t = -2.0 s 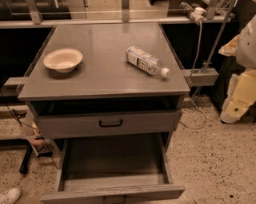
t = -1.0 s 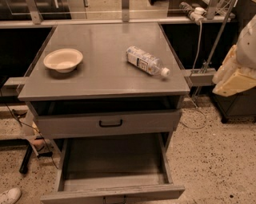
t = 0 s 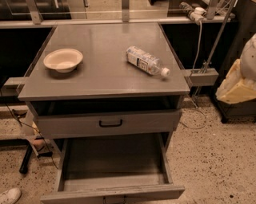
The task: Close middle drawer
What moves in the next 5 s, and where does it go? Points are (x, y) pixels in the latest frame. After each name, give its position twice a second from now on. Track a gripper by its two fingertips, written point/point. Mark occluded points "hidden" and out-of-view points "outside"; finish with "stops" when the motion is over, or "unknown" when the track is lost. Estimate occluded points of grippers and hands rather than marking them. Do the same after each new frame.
robot gripper: (217, 94)/(219, 98) (220, 127)/(222, 132) (217, 146)/(220, 151) (212, 157)/(216, 162) (201, 177)/(205, 182) (190, 197)/(194, 199) (187, 202)/(190, 202) (175, 202)/(179, 202) (169, 202)/(172, 202) (164, 202)/(168, 202) (161, 202)/(165, 202)

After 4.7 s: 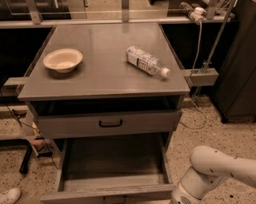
gray drawer with black handle: (113, 169) (113, 169) (113, 169) (113, 169) (113, 169) (113, 169) (113, 169) (113, 167) (113, 163) stops
robot gripper: (162, 202)/(166, 202) (159, 202)/(163, 202) (153, 202)/(156, 202) (152, 202)/(155, 202) (151, 202)/(153, 202) (150, 202)/(152, 202) (150, 202)/(152, 202) (151, 202)/(154, 202) (155, 202)/(158, 202) (155, 202)/(157, 202) (153, 202)/(155, 202)

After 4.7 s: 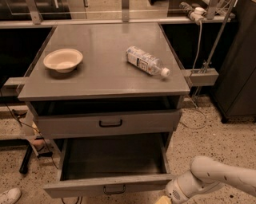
gray drawer with black handle: (113, 163) (113, 163) (113, 163) (113, 163) (113, 162) (113, 160) (113, 158) (113, 157) stops
robot gripper: (154, 202)/(156, 202) (152, 202)/(154, 202) (150, 201)/(152, 202) (149, 194)/(151, 198) (148, 189)/(150, 192) (146, 184)/(147, 187) (146, 182)/(147, 185) (146, 181)/(147, 184) (145, 181)/(147, 184) (143, 179)/(145, 182) (140, 172)/(142, 175)

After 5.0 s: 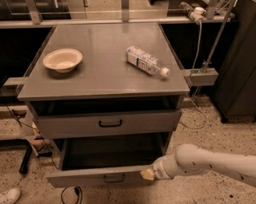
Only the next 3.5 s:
gray drawer with black handle: (113, 155) (113, 153) (113, 150) (112, 146) (112, 143) (112, 139) stops
robot gripper: (140, 172)/(142, 175) (139, 169)/(140, 173) (137, 167)/(138, 170) (135, 163)/(137, 167) (134, 159)/(135, 162) (131, 153)/(133, 156) (133, 153)/(134, 156) (135, 155)/(136, 158)

